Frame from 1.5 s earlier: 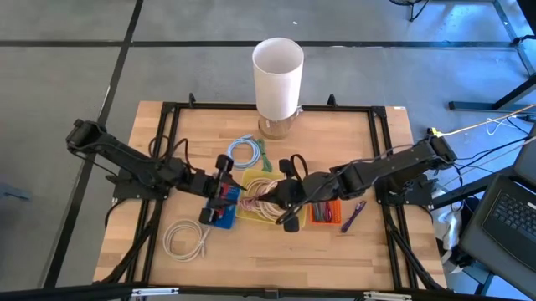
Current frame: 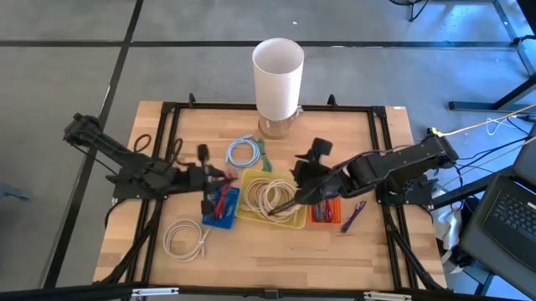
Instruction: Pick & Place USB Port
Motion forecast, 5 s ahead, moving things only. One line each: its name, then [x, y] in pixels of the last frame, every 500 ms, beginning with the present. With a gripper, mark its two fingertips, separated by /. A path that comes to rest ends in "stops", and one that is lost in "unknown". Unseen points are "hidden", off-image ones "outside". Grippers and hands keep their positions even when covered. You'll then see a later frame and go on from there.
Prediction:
pink cable bundle: [229, 181] [226, 183] [223, 184] [223, 190] [215, 185] [223, 186] [226, 192] [227, 197] [228, 200] stops
robot's left gripper: [238, 176]/[238, 178] [215, 164]/[216, 165] [227, 182]/[227, 183] [230, 200]/[230, 200] [223, 190]/[224, 191] [231, 190]/[232, 191] [231, 196]/[232, 196] [231, 198]/[234, 200] [225, 187]/[231, 192] [215, 209]/[216, 216] [184, 231]/[186, 240]
robot's right gripper: [289, 170]/[294, 157] [313, 164]/[320, 152] [313, 164]/[320, 152] [313, 164]/[320, 153] stops

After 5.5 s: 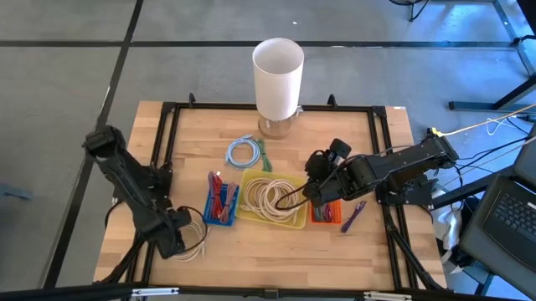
white coiled cable: [185, 240] [182, 245] [196, 245] [233, 214] [254, 193] [262, 192] stops
robot's left gripper: [174, 223]/[177, 232] [173, 228]/[173, 229] [194, 229]/[194, 231] [242, 188]/[242, 190] [259, 176]/[258, 178] [265, 171]/[264, 173] [264, 173]/[263, 178] [260, 164]/[260, 177] [222, 145]/[228, 157] [208, 143]/[214, 152] [210, 144]/[216, 154]
robot's right gripper: [309, 168]/[316, 156] [308, 168]/[315, 156] [308, 168]/[315, 156] [308, 168]/[315, 157] [308, 169]/[315, 157] [308, 169]/[315, 157] [308, 169]/[315, 157] [309, 169]/[316, 157] [333, 189]/[342, 180] [353, 211]/[365, 209] [347, 221]/[358, 220]

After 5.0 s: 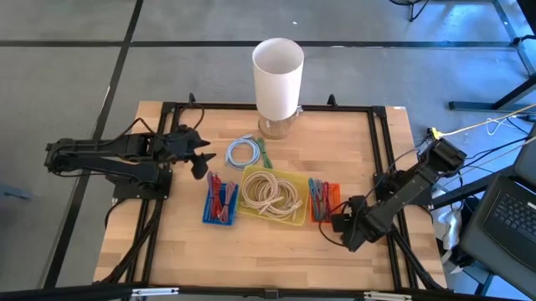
purple cable bundle: hidden hidden [347, 196] [331, 191] [322, 193] [322, 195] [322, 195] stops
robot's left gripper: [210, 144]/[216, 154] [211, 145]/[216, 155] [210, 145]/[216, 155] [212, 144]/[217, 154] [212, 145]/[217, 155] [212, 145]/[217, 155] [212, 145]/[217, 155] [212, 145]/[217, 155] [212, 146]/[217, 156] [212, 146]/[217, 156] [222, 150]/[227, 161]
robot's right gripper: [347, 221]/[358, 220] [355, 217]/[357, 217] [358, 205]/[359, 204] [331, 196]/[332, 196] [322, 197]/[323, 197] [323, 199]/[324, 199] [322, 198]/[323, 198] [323, 199]/[324, 199] [319, 198]/[325, 196] [320, 190]/[327, 186] [329, 179]/[335, 174]

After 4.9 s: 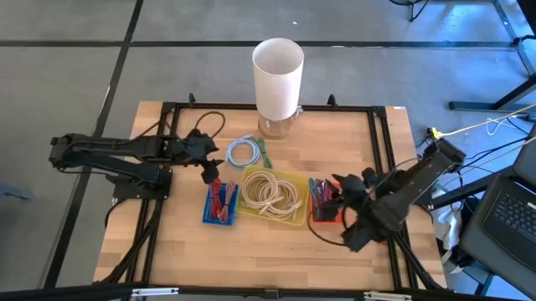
green cable bundle: [264, 153] [264, 153] [264, 153] [264, 153] [264, 153] hidden hidden hidden hidden [276, 159] hidden
robot's left gripper: [218, 150]/[223, 160] [237, 141]/[240, 152] [254, 136]/[251, 147] [265, 138]/[258, 147] [265, 152]/[259, 159] [267, 159]/[261, 165] [265, 164]/[265, 164] [269, 154]/[269, 154] [274, 151]/[274, 151] [269, 152]/[269, 152] [272, 164]/[270, 166]
robot's right gripper: [325, 180]/[331, 175] [347, 182]/[351, 175] [347, 182]/[351, 175] [347, 183]/[351, 176] [347, 183]/[351, 176] [347, 183]/[351, 176] [347, 183]/[351, 176] [346, 184]/[350, 177] [346, 185]/[350, 178] [346, 186]/[350, 179] [344, 190]/[348, 183]

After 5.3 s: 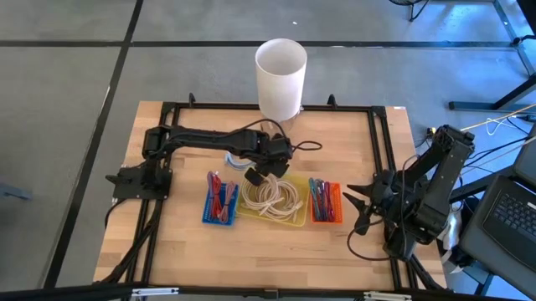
robot's left gripper: [278, 160]/[272, 168] [283, 165]/[277, 174] [284, 166]/[279, 176] [285, 166]/[280, 176] [281, 167]/[280, 170] [275, 157]/[271, 161] [279, 154]/[272, 160] [276, 159]/[270, 164] [276, 161]/[276, 161] [274, 155]/[274, 155] [279, 153]/[277, 154]

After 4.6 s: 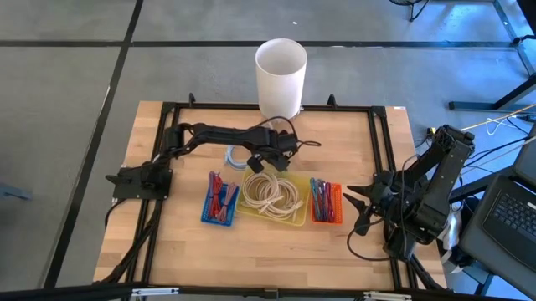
white coiled cable: [262, 191] [262, 191] [262, 191] [262, 191] [262, 192] [262, 192] [261, 197] [260, 208] stops
yellow tray: [273, 196] [273, 196] [273, 196] [273, 196] [273, 196] [273, 196] [273, 200] [272, 212] stops
cream coiled cable: [275, 198] [275, 198] [275, 198] [275, 198] [275, 198] [275, 198] [274, 203] [274, 214] stops
robot's left gripper: [274, 154]/[274, 154] [280, 152]/[277, 153] [282, 156]/[276, 160] [277, 160]/[271, 165] [278, 164]/[273, 168] [274, 166]/[274, 166] [272, 175]/[272, 175] [276, 163]/[276, 163] [285, 153]/[280, 158] [284, 157]/[278, 163] [278, 165]/[276, 166]

